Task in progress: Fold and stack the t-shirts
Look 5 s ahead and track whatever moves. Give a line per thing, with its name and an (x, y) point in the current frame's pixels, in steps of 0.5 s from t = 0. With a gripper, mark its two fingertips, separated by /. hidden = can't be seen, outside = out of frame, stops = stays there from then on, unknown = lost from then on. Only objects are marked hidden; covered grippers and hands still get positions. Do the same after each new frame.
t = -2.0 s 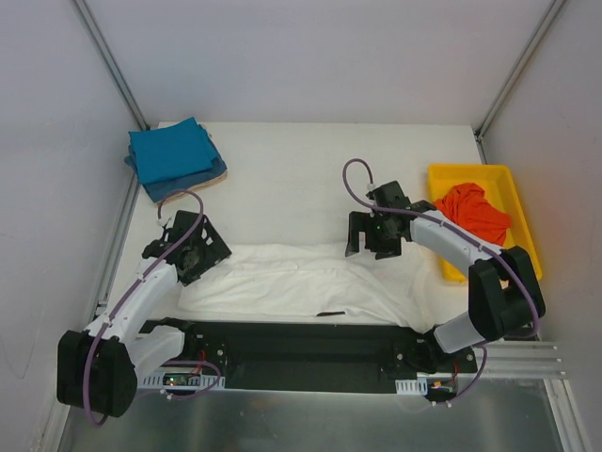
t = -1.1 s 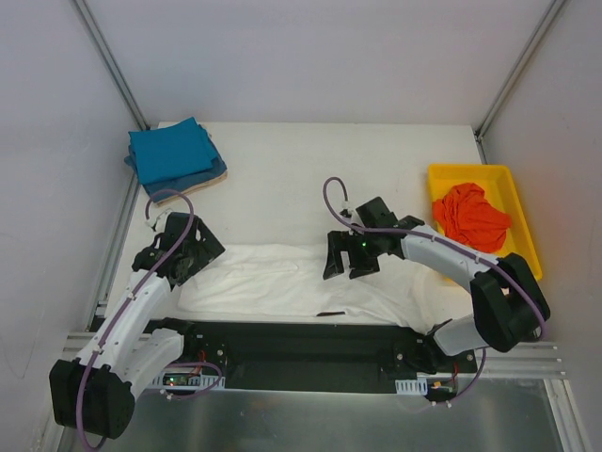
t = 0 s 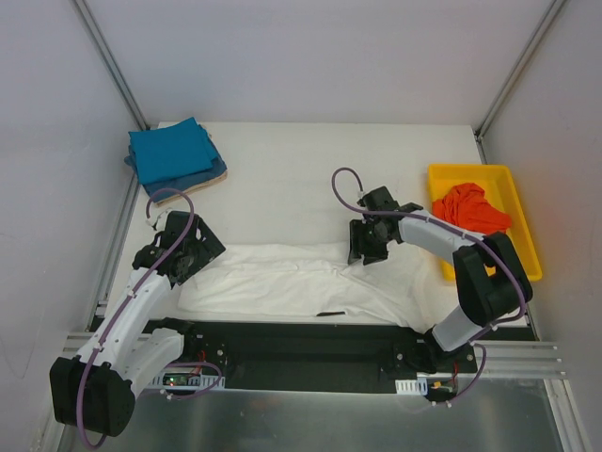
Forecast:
white t-shirt with black print: (310, 282) (310, 282) (310, 282) (310, 282) (310, 282) (308, 278) (300, 259) (297, 243) (302, 238) (313, 241) (313, 241)
robot's left gripper: (192, 270)/(219, 249) (192, 270)/(219, 249) (192, 270)/(219, 249) (193, 268)/(220, 247) (225, 261)/(252, 245) (217, 270)/(245, 254) (219, 272)/(247, 256) (228, 282)/(254, 265) (264, 298)/(290, 286) (308, 304)/(338, 302) (256, 270)/(287, 263)
robot's right gripper: (349, 262)/(363, 262) (354, 272)/(357, 272) (346, 285)/(351, 286) (339, 278)/(370, 276) (359, 287)/(389, 295) (361, 283)/(390, 296) (355, 233)/(381, 246) (341, 194)/(364, 207) (331, 176)/(353, 188) (337, 165)/(361, 173) (312, 231)/(341, 230)

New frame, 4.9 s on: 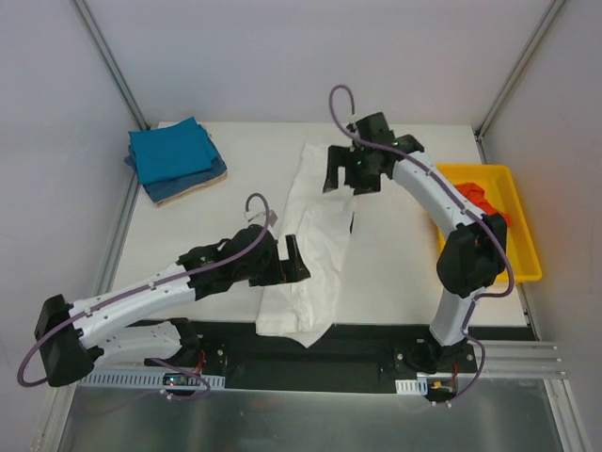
white t-shirt with black print: (313, 241) (314, 239) (319, 224) (322, 216) (322, 216) (322, 216) (322, 217) (322, 221) stops
robot's left gripper: (278, 276)/(309, 273) (237, 281)/(267, 272) (237, 281)/(269, 273) (245, 278)/(277, 273) (240, 281)/(271, 276) (236, 289)/(267, 283) (235, 288)/(266, 282) (231, 286)/(262, 280) (248, 288)/(276, 288) (265, 301)/(296, 305) (272, 290)/(305, 288)
robot's right gripper: (326, 191)/(354, 193) (313, 249)/(342, 248) (320, 211)/(347, 215) (335, 218)/(364, 216) (318, 283)/(341, 268) (324, 283)/(334, 276) (321, 287)/(321, 287) (289, 284)/(289, 284) (286, 276)/(286, 276) stops

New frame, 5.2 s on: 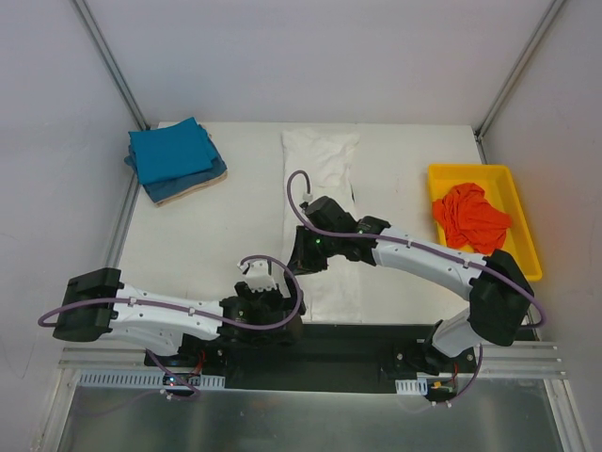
white t-shirt with black print: (322, 224) (321, 226) (320, 228) (320, 228) (320, 228) (320, 228) (320, 228) (319, 229) (316, 233) stops
robot's left gripper: (267, 292)/(301, 290) (255, 302)/(289, 299) (248, 310)/(282, 306) (245, 315)/(279, 312) (243, 324)/(277, 325) (255, 304)/(284, 299) (268, 307)/(288, 302) (279, 319)/(280, 319) (273, 324)/(274, 323) (272, 325)/(272, 325) (275, 328)/(275, 328)
robot's right gripper: (285, 274)/(286, 274) (289, 275)/(290, 275) (303, 292)/(304, 292) (310, 309)/(314, 309) (309, 309)/(330, 310) (338, 283)/(369, 288) (350, 301)/(380, 309) (344, 308)/(368, 318) (342, 316)/(358, 323) (349, 328)/(350, 328) (346, 329)/(346, 329)

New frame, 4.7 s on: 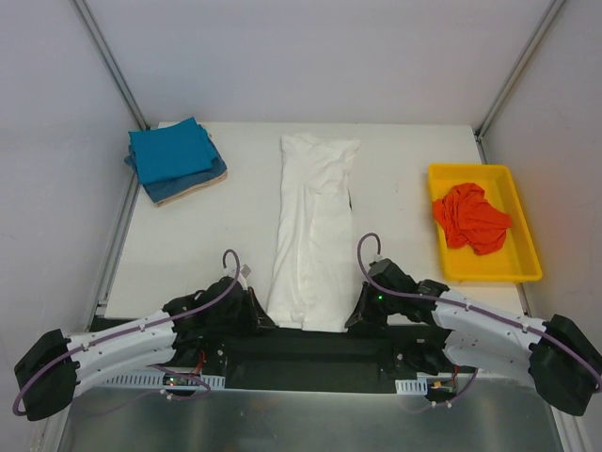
white t-shirt with black print: (315, 234) (315, 235) (316, 210) (317, 202) (317, 197) (316, 196) (316, 196) (316, 196) (313, 202) (308, 222) (304, 237)
robot's left gripper: (273, 324)/(274, 324) (276, 324)/(276, 324) (290, 265)/(291, 265) (288, 215)/(289, 215) (293, 195)/(294, 194) (288, 192)/(291, 191) (274, 198)/(300, 191) (285, 220)/(310, 213) (290, 234)/(314, 226) (284, 270)/(308, 264) (277, 274)/(302, 270)
robot's right gripper: (346, 326)/(346, 326) (345, 320)/(345, 320) (344, 258)/(344, 258) (356, 214)/(356, 214) (349, 198)/(349, 198) (346, 197)/(346, 197) (335, 195)/(360, 206) (326, 223)/(351, 230) (316, 240)/(338, 247) (317, 275)/(339, 279) (330, 258)/(356, 259)

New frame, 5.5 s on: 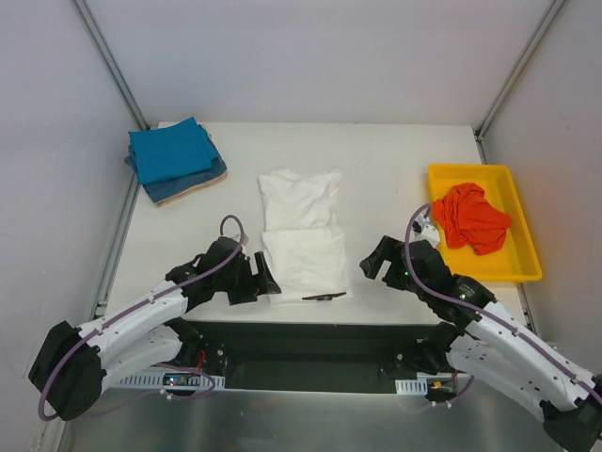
white t-shirt with black print: (304, 237) (304, 237) (304, 237) (304, 237) (304, 237) (304, 244) (308, 256) (311, 239) (315, 232) (317, 227) (315, 217)
robot's left gripper: (258, 297)/(280, 290) (266, 305)/(273, 302) (274, 300)/(274, 300) (274, 300)/(275, 299) (274, 300)/(275, 299) (272, 304)/(273, 304) (272, 312)/(273, 312) (272, 277)/(272, 277) (271, 232)/(272, 232) (273, 203)/(274, 203) (272, 190)/(273, 189)
robot's right gripper: (362, 263)/(390, 272) (349, 276)/(378, 283) (337, 284)/(365, 289) (340, 292)/(361, 297) (347, 298)/(351, 299) (347, 299)/(347, 299) (341, 321)/(341, 321) (350, 280)/(350, 280) (364, 236)/(364, 236) (364, 202)/(364, 202) (355, 178)/(355, 178)

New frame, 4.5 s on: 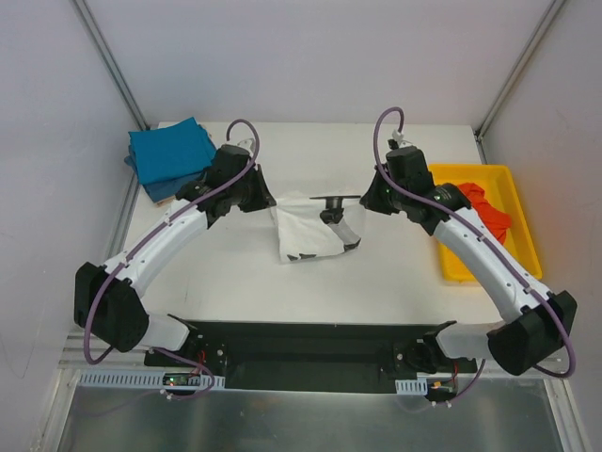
white t-shirt with black print: (317, 227) (315, 217) (314, 218) (313, 218) (313, 218) (313, 226) (304, 272) stops
robot's left gripper: (273, 201)/(274, 201) (271, 189)/(272, 189) (268, 192)/(268, 192) (256, 191)/(282, 180) (280, 201)/(304, 191) (284, 226)/(306, 217) (273, 268)/(297, 266) (273, 249)/(299, 247) (275, 248)/(301, 244) (263, 239)/(291, 236) (245, 263)/(274, 258)
robot's right gripper: (364, 200)/(364, 200) (354, 177)/(354, 177) (342, 182)/(343, 182) (328, 178)/(353, 185) (314, 187)/(334, 197) (314, 209)/(333, 220) (304, 272)/(327, 277) (308, 250)/(335, 253) (314, 242)/(340, 249) (318, 241)/(346, 243) (357, 255)/(388, 258)

